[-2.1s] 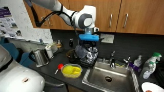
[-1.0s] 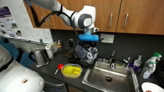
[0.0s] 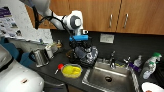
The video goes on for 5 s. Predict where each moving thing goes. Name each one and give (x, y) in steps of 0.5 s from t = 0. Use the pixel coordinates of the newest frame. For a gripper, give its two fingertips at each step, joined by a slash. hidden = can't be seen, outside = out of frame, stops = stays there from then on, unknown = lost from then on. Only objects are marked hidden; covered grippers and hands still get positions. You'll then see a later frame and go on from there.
gripper: (84, 52)/(75, 53) (81, 54)/(72, 55) (77, 53)/(69, 55) (73, 52)/(66, 54) (74, 50)/(67, 53) (75, 50)/(68, 53) (75, 50)/(68, 53) (74, 47)/(68, 51) (71, 48)/(66, 52) (68, 50)/(63, 54) (66, 51)/(61, 55)

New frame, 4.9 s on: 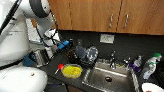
gripper: (66, 51)/(62, 54) (65, 52)/(60, 56) (66, 55)/(61, 59) (66, 56)/(61, 60) (66, 58)/(61, 62) (66, 58)/(61, 61) (67, 60)/(62, 64) (66, 62)/(61, 66) (66, 62)/(61, 66) (66, 62)/(61, 66) (65, 61)/(61, 64)

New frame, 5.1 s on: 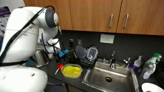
gripper: (65, 61)/(60, 64) (64, 61)/(59, 64) (64, 61)/(59, 65) (64, 62)/(60, 65) (63, 63)/(59, 66) (63, 63)/(59, 66) (64, 63)/(60, 66) (64, 63)/(60, 66) (64, 64)/(62, 66) (63, 65)/(63, 65) (62, 65)/(62, 65)

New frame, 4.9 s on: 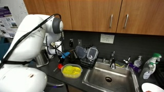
red measuring cup with metal handle: (59, 67) (58, 66) (56, 66) (55, 66) (53, 66) (53, 66) (54, 65) (55, 64) (56, 63) (58, 62) (58, 61)
gripper: (63, 65)/(63, 65) (61, 64)/(61, 64) (60, 63)/(60, 64) (58, 64)/(58, 64) (57, 64)/(57, 64) (57, 63)/(56, 63) (58, 62)/(58, 62) (59, 62)/(59, 62) (61, 61)/(60, 61) (63, 60)/(63, 61) (64, 60)/(64, 60)

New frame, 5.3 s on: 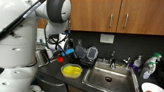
red measuring cup with metal handle: (59, 60) (56, 59) (54, 58) (55, 57) (55, 57) (55, 57) (56, 58) (57, 59) (57, 60) (59, 61) (60, 62)
gripper: (64, 58)/(63, 58) (61, 57)/(61, 57) (59, 57)/(59, 57) (60, 55)/(60, 56) (60, 55)/(60, 55) (60, 55)/(60, 55) (60, 58)/(60, 58) (61, 61)/(61, 61) (62, 61)/(62, 61) (64, 61)/(64, 61) (65, 64)/(65, 64)

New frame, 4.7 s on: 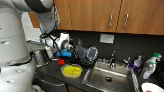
red measuring cup with metal handle: (59, 61) (60, 63) (61, 64) (63, 64) (63, 63) (63, 63) (63, 63) (63, 64) (64, 65) (64, 66) (64, 67)
gripper: (65, 62)/(64, 62) (65, 65)/(65, 65) (66, 65)/(66, 65) (69, 64)/(68, 64) (68, 64)/(68, 64) (68, 64)/(68, 64) (68, 64)/(68, 64) (69, 65)/(68, 65) (69, 66)/(69, 66) (69, 67)/(68, 67) (69, 68)/(69, 68)

